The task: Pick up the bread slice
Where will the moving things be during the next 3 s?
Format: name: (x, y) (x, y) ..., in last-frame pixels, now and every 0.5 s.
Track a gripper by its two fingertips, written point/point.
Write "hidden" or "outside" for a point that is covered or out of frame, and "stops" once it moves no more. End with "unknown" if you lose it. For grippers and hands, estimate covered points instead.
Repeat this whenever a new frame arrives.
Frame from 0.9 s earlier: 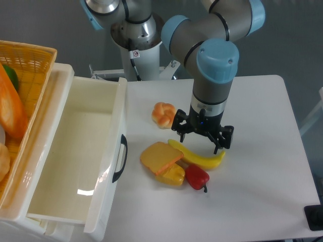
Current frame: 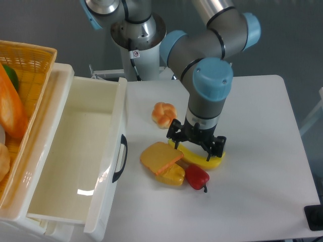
gripper: (208, 158)/(179, 147) (196, 166)/(170, 153) (189, 167)/(167, 150) (181, 166)/(160, 148) (172, 162)/(166, 156) (166, 158)/(166, 158) (171, 150)/(171, 150)

